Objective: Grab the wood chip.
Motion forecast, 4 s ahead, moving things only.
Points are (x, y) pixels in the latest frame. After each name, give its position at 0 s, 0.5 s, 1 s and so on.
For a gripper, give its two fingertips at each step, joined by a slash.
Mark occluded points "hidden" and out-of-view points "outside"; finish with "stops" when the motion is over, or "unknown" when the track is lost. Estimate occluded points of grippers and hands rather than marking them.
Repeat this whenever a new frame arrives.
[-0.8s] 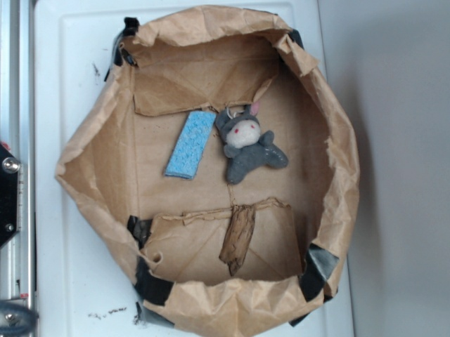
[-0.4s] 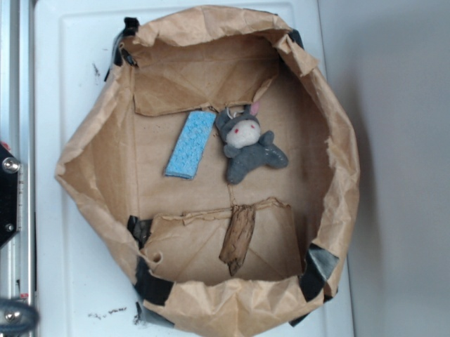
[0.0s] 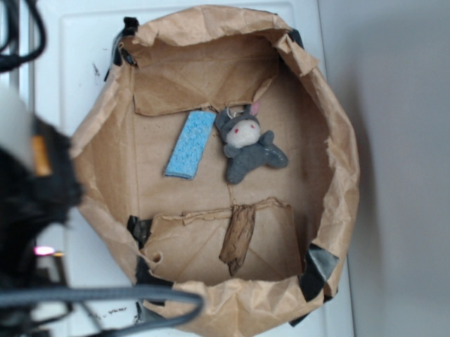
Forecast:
black robot gripper: (32, 172)/(32, 235) (178, 160)/(181, 229) (207, 158)/(211, 228) (206, 158)/(216, 218) (201, 192)/(225, 239) (205, 214)/(236, 251) (216, 222)/(249, 251) (228, 216)/(258, 239) (241, 202)/(264, 218)

